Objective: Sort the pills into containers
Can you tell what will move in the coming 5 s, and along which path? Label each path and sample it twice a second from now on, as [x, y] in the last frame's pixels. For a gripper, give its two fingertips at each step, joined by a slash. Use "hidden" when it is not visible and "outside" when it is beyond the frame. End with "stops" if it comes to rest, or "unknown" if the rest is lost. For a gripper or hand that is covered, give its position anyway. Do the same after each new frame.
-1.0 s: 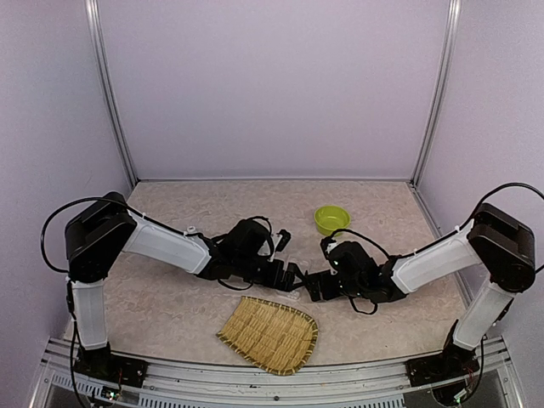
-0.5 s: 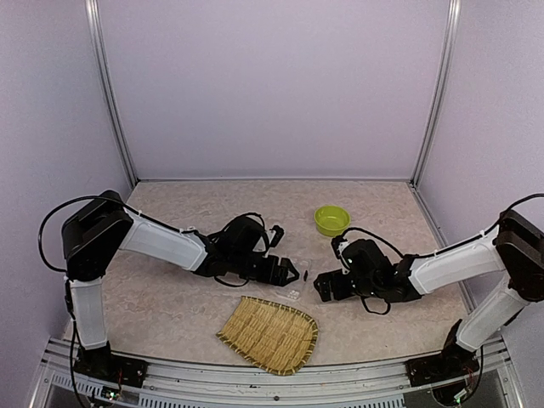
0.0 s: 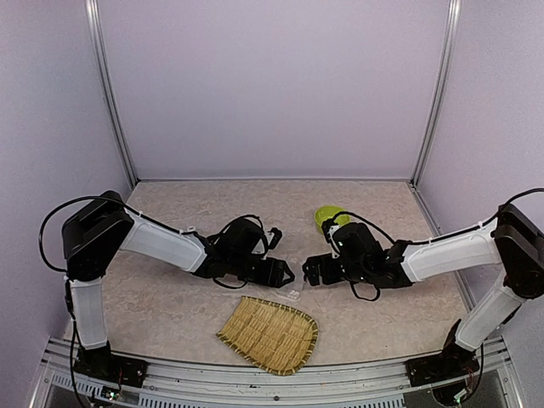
robot's right gripper: [303, 268]/[334, 262] [302, 272]/[333, 265] [306, 273]/[337, 266] [311, 277]/[342, 270] [316, 273]/[327, 271] [315, 282]/[316, 282] [312, 283]/[312, 283] [310, 282]/[310, 282] [307, 281]/[307, 281] stops

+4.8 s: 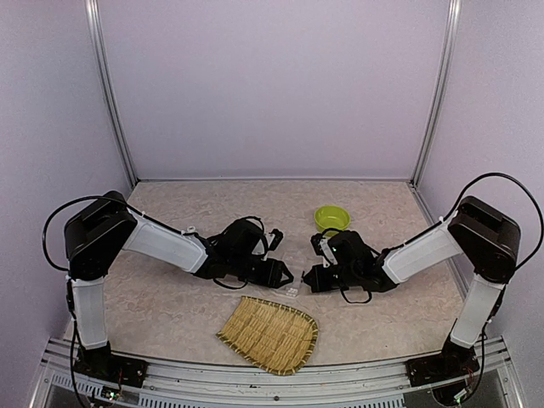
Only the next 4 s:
clear plastic pill organizer: [290, 277] [290, 277] [289, 276] [286, 275] [279, 268] [270, 254] [265, 248] [269, 247] [273, 246]
robot's left gripper: [278, 277]/[292, 280] [274, 274]/[296, 278] [272, 271]/[301, 281] [270, 274]/[301, 287] [261, 268]/[292, 283] [244, 252]/[274, 267] [240, 244]/[270, 258] [235, 240]/[264, 254] [228, 237]/[259, 250]
robot's right gripper: [304, 280]/[304, 280] [311, 280]/[320, 278] [319, 281]/[338, 277] [320, 279]/[340, 276] [320, 279]/[341, 275] [322, 281]/[342, 277] [325, 284]/[345, 280] [326, 283]/[348, 279] [329, 280]/[354, 275]

